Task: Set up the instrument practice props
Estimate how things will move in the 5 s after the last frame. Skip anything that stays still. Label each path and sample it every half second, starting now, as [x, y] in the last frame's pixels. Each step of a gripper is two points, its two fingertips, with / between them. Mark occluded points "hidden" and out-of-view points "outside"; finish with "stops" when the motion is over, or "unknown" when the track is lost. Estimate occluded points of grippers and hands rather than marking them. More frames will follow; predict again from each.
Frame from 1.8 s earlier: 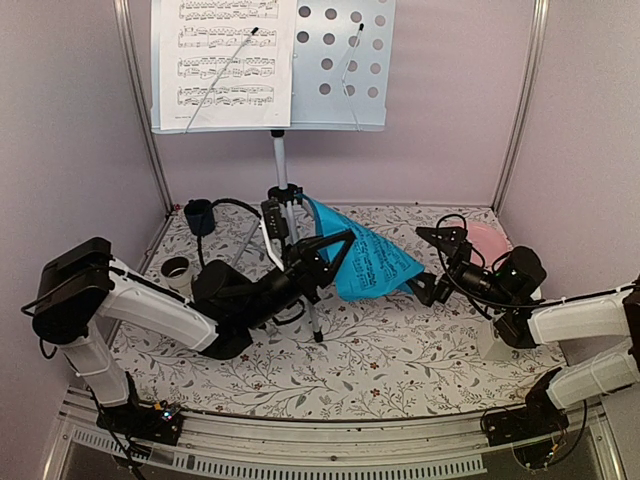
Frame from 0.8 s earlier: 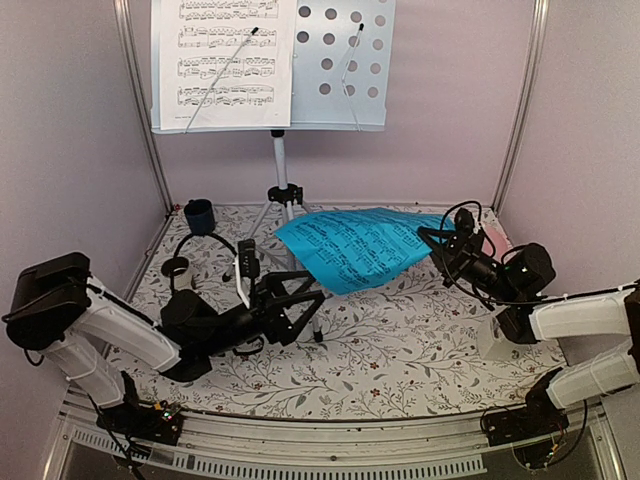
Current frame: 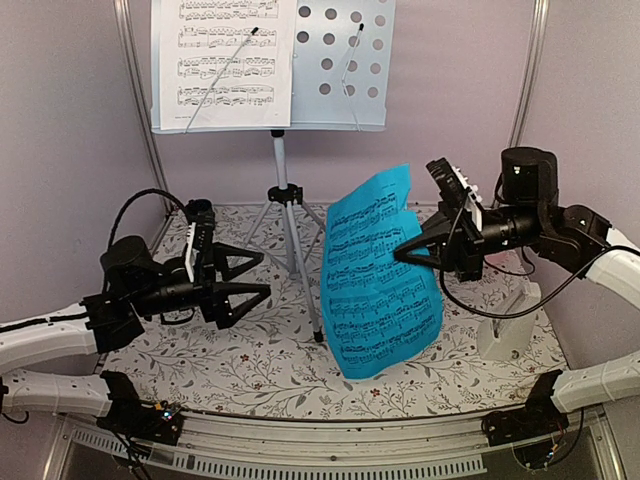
blue sheet music: [378, 275] [361, 285] [354, 254] [348, 233] [312, 132] [278, 74] [278, 58] [288, 52] [286, 48] [284, 44] [284, 38]
robot's left gripper: [261, 257]/[269, 290] [291, 293]/[287, 330] [311, 298]/[308, 327] [310, 269]/[310, 274] [272, 133]/[272, 133] [241, 40]/[241, 40] [243, 13]/[243, 13] [255, 14]/[255, 14] [251, 9]/[251, 9] [249, 8]/[249, 8] [246, 1]/[246, 1]
robot's right gripper: [395, 253]/[394, 252] [394, 279]/[394, 279] [411, 249]/[411, 249] [408, 235]/[408, 234] [411, 165]/[423, 145] [408, 61]/[425, 67] [372, 58]/[385, 70] [360, 48]/[369, 60] [347, 52]/[353, 58] [348, 51]/[348, 51] [346, 50]/[346, 50]

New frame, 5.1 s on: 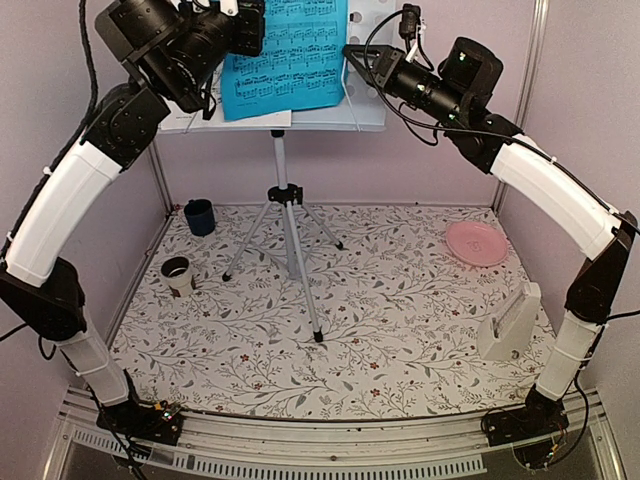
blue sheet music: [285, 36] [316, 42] [327, 44] [333, 46] [338, 48] stops
robot's left gripper: outside [293, 12]/[293, 12] [301, 8]/[301, 8] [312, 17]/[312, 17] [316, 20]/[316, 20] [324, 26]/[324, 26] [304, 21]/[329, 32] [261, 12]/[317, 33] [256, 96]/[303, 129] [293, 186]/[329, 221] [311, 202]/[343, 238]
robot's right gripper: [345, 50]/[345, 50] [342, 50]/[342, 50] [340, 50]/[340, 50] [340, 51]/[340, 51] [338, 51]/[338, 51] [334, 51]/[338, 52] [333, 52]/[345, 54] [348, 51]/[372, 55] [393, 102]/[422, 105] [455, 181]/[493, 191] [498, 255]/[539, 269]

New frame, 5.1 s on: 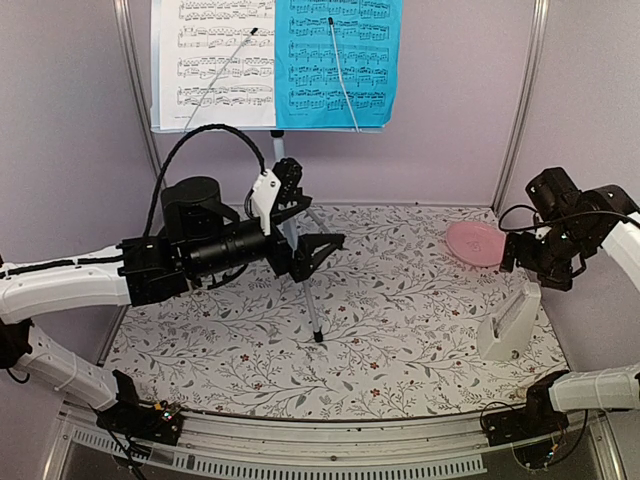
white metronome: [508, 325] [508, 325] [501, 324] [476, 316] [431, 318] [381, 327] [371, 348] [366, 357] [366, 362] [368, 367] [370, 361]
clear metronome cover: [506, 312] [506, 312] [498, 311] [475, 303] [431, 305] [380, 314] [371, 337] [366, 348] [365, 354] [366, 359] [368, 353]
robot's left gripper: [311, 203]/[343, 239] [310, 206]/[341, 242] [310, 205]/[340, 241] [311, 207]/[341, 242] [308, 222]/[337, 255] [300, 290]/[316, 329] [319, 334]/[325, 371] [324, 358]/[327, 393] [325, 346]/[332, 390] [336, 351]/[340, 383] [336, 346]/[339, 375]
robot's right gripper: [502, 267]/[543, 282] [505, 291]/[545, 305] [499, 297]/[529, 308] [480, 288]/[504, 294] [423, 282]/[443, 274] [383, 316]/[392, 291] [375, 345]/[372, 314] [376, 359]/[368, 326] [377, 369]/[366, 335] [376, 377]/[363, 344] [375, 371]/[364, 338]

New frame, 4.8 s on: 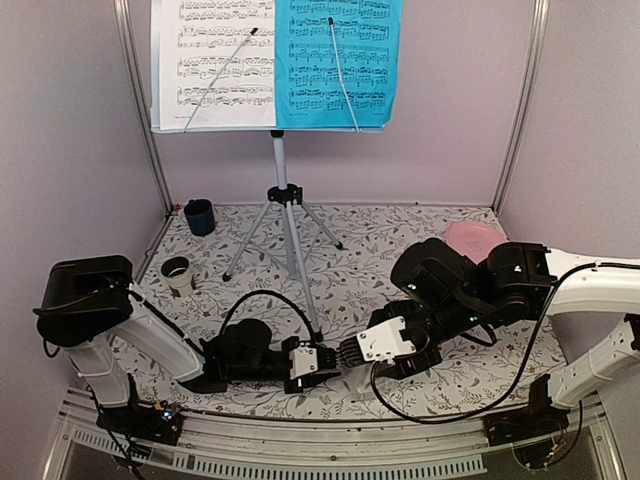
white metronome: [368, 366] [372, 352] [361, 326] [356, 314] [356, 314] [355, 313] [355, 312] [359, 293] [363, 279] [365, 273] [366, 265]
clear metronome cover: [366, 358] [371, 344] [356, 317] [349, 304] [348, 303] [347, 302] [347, 301] [352, 282] [356, 268] [357, 263] [358, 255]
robot's left gripper: [337, 355]/[339, 374] [315, 325]/[327, 362] [301, 306]/[323, 340] [305, 295]/[331, 326] [322, 285]/[353, 317] [344, 280]/[378, 304] [349, 285]/[373, 300] [351, 279]/[376, 296] [359, 251]/[385, 271] [360, 243]/[386, 263] [361, 236]/[388, 257]
robot's right gripper: [376, 375]/[363, 342] [367, 356]/[365, 324] [347, 293]/[364, 271] [342, 290]/[368, 273] [347, 250]/[384, 235] [406, 272]/[432, 269] [406, 291]/[424, 291] [412, 295]/[422, 294] [413, 295]/[420, 290] [395, 296]/[403, 291] [389, 291]/[396, 287]

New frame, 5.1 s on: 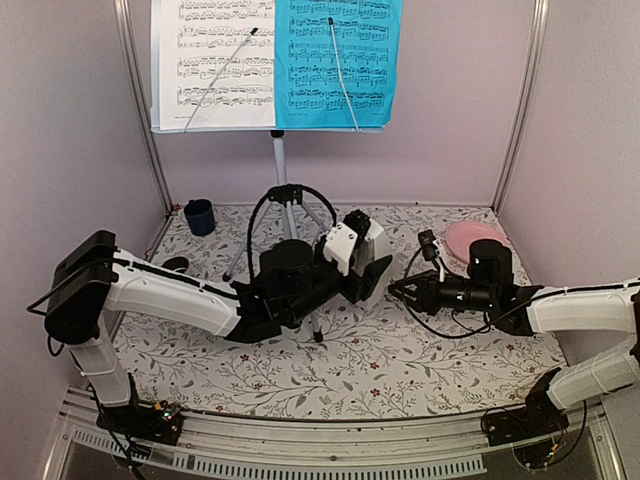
white metronome: [366, 265] [366, 264] [364, 262] [366, 263] [365, 274] [362, 292] [358, 309] [357, 316] stops
clear metronome cover: [358, 255] [357, 255] [355, 254] [355, 258] [354, 268] [352, 283] [350, 299] [349, 305] stops
robot's left gripper: [361, 236]/[388, 257] [361, 236]/[389, 258] [358, 234]/[386, 257] [356, 237]/[383, 262] [367, 239]/[392, 260] [371, 280]/[391, 300] [363, 274]/[389, 302] [353, 275]/[375, 300] [354, 275]/[368, 290] [351, 280]/[363, 292] [348, 282]/[360, 295]
robot's right gripper: [389, 289]/[395, 286] [391, 284]/[393, 283] [393, 278]/[393, 278] [398, 276]/[398, 276] [407, 281]/[416, 287] [405, 266]/[419, 269] [395, 263]/[409, 267] [377, 267]/[391, 270] [367, 276]/[382, 278] stops

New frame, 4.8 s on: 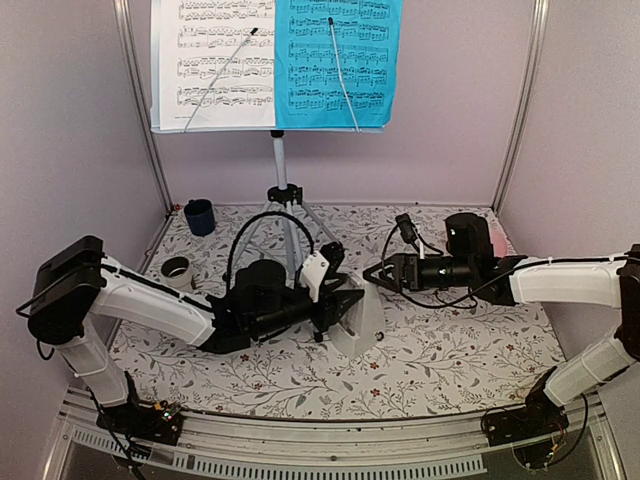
white metronome: [357, 316] [357, 316] [357, 316] [357, 316] [357, 316] [357, 316] [357, 316] [358, 310] [359, 303] stops
clear metronome cover: [349, 305] [346, 307] [306, 313] [260, 330] [241, 345] [241, 345] hidden hidden hidden hidden hidden
robot's left gripper: [350, 280]/[361, 293] [345, 284]/[356, 299] [323, 270]/[335, 285] [246, 303]/[261, 306] [241, 313]/[255, 315] [244, 305]/[263, 308] [315, 332]/[318, 336] [360, 341]/[361, 343] [390, 315]/[392, 317] [360, 331]/[360, 332] [367, 332]/[367, 332]
robot's right gripper: [366, 276]/[383, 276] [363, 277]/[380, 276] [366, 273]/[383, 271] [366, 274]/[385, 270] [372, 267]/[391, 260] [394, 332]/[409, 328] [388, 335]/[396, 334] [382, 311]/[388, 311] [387, 272]/[398, 274] [392, 282]/[405, 284] [396, 279]/[409, 282]

